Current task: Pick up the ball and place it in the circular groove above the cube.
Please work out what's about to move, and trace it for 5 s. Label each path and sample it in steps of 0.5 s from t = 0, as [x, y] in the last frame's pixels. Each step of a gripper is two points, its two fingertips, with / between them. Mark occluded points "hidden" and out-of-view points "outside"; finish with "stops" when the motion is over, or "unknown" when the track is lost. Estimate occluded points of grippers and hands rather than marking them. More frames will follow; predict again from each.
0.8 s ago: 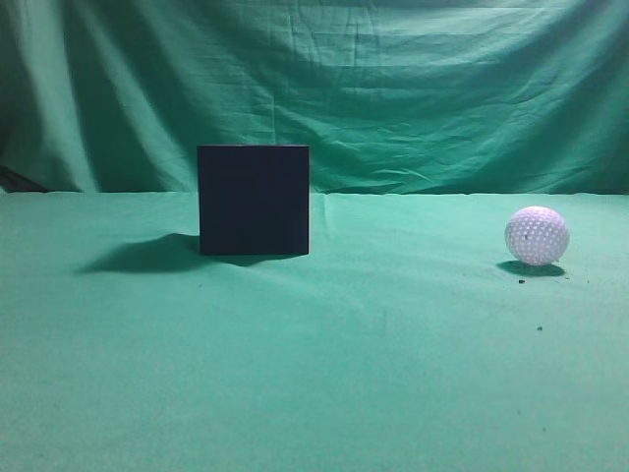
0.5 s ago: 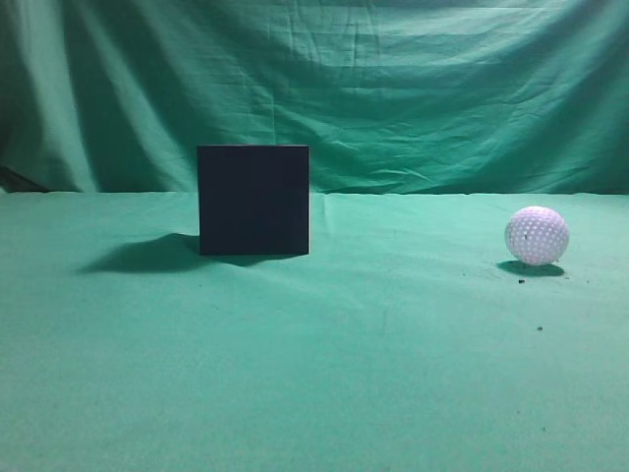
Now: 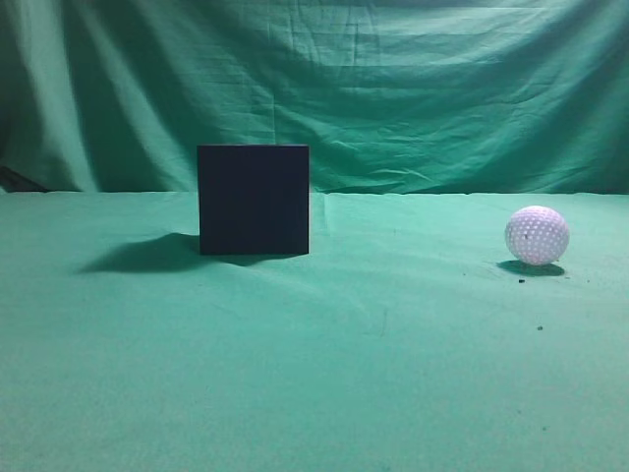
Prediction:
white golf ball: [537, 236] [537, 236] [537, 236] [537, 236] [537, 236] [509, 222] [374, 150] [238, 79] [243, 104] [253, 133] [258, 146]
robot's right gripper: outside outside outside [568, 129]/[598, 130] [499, 225]/[562, 220] [501, 242]/[533, 239] [360, 45]/[391, 58] [205, 74]/[239, 85] [222, 126]/[252, 129] [220, 129]/[270, 129] outside

